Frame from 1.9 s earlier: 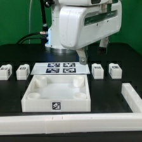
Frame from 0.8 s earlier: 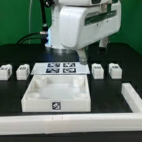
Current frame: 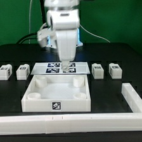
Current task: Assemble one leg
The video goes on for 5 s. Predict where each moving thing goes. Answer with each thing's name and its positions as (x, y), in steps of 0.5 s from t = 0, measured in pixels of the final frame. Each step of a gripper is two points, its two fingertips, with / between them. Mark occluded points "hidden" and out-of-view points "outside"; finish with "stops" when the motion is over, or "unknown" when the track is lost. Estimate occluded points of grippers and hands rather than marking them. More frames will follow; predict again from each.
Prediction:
white square tabletop: (57, 93) (57, 93) (57, 92) (59, 92) (68, 93) (87, 97) (99, 100) stops
robot gripper: (65, 71)/(67, 61) (57, 86)/(59, 72) (57, 83)/(58, 78) (57, 82)/(57, 79) (64, 82)/(64, 80) (80, 86)/(79, 83) (89, 91)/(88, 87) (89, 93)/(88, 86) (89, 94)/(87, 80) (90, 85)/(88, 72) (100, 68)/(108, 58)

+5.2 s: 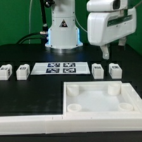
white table leg with tags: (115, 71) (115, 71) (115, 71) (115, 71) (115, 71) (115, 71) (116, 71) (116, 71) (118, 71) (115, 60) (115, 53)
robot gripper: (107, 59)/(121, 51) (105, 60)/(128, 55) (106, 62)/(136, 59) (107, 62)/(136, 61) (107, 65)/(135, 65) (107, 68)/(134, 68) (108, 72)/(133, 72) (111, 73)/(127, 72) (113, 73)/(124, 72) (110, 61)/(121, 60) (110, 50)/(122, 49)

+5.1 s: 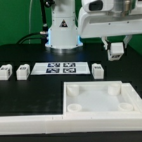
white table leg with tags: (116, 52) (120, 39) (130, 40) (122, 51) (123, 67) (130, 82) (128, 88) (127, 89) (127, 91) (126, 92) (126, 92)
robot gripper: (110, 49)/(122, 47) (112, 34)/(128, 32) (122, 34)/(138, 32) (113, 45)/(130, 42) (114, 60)/(131, 58) (121, 75)/(139, 72) (120, 80)/(138, 77) (118, 82)/(137, 79) (117, 85)/(136, 82) (115, 87)/(136, 83) (110, 88)/(141, 82)

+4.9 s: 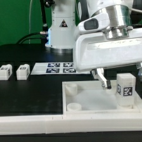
white table leg with tags: (126, 92) (126, 92) (126, 92) (126, 92) (127, 92) (127, 92) (127, 93) (128, 94) stops
robot gripper: (110, 88)/(141, 82) (110, 85)/(141, 79) (111, 82)/(141, 76) (113, 84)/(141, 76) (120, 87)/(139, 81) (121, 87)/(137, 85) (118, 87)/(135, 89) (120, 86)/(129, 92) (122, 84)/(126, 95) (117, 84)/(139, 92) (116, 87)/(141, 86)

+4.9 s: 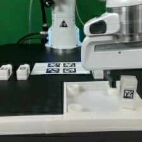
white table leg with tags: (128, 94) (129, 94) (128, 94) (127, 95) (127, 95) (126, 95) (124, 95) (125, 95) (127, 96) stops
robot gripper: (115, 87)/(141, 86) (120, 87)/(139, 88) (119, 87)/(138, 91) (118, 86)/(138, 94) (116, 87)/(140, 94) (112, 91)/(140, 90) (115, 91)/(132, 91) (119, 89)/(130, 93) (124, 87)/(130, 95) (118, 86)/(141, 92) (111, 90)/(140, 90)

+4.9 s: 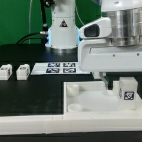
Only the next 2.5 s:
white table leg with tags: (128, 95) (125, 95) (124, 95) (126, 95) (125, 96) (124, 96)
robot gripper: (111, 90)/(141, 90) (111, 93)/(134, 91) (114, 91)/(132, 93) (124, 90)/(131, 96) (127, 89)/(127, 99) (126, 84)/(125, 96)

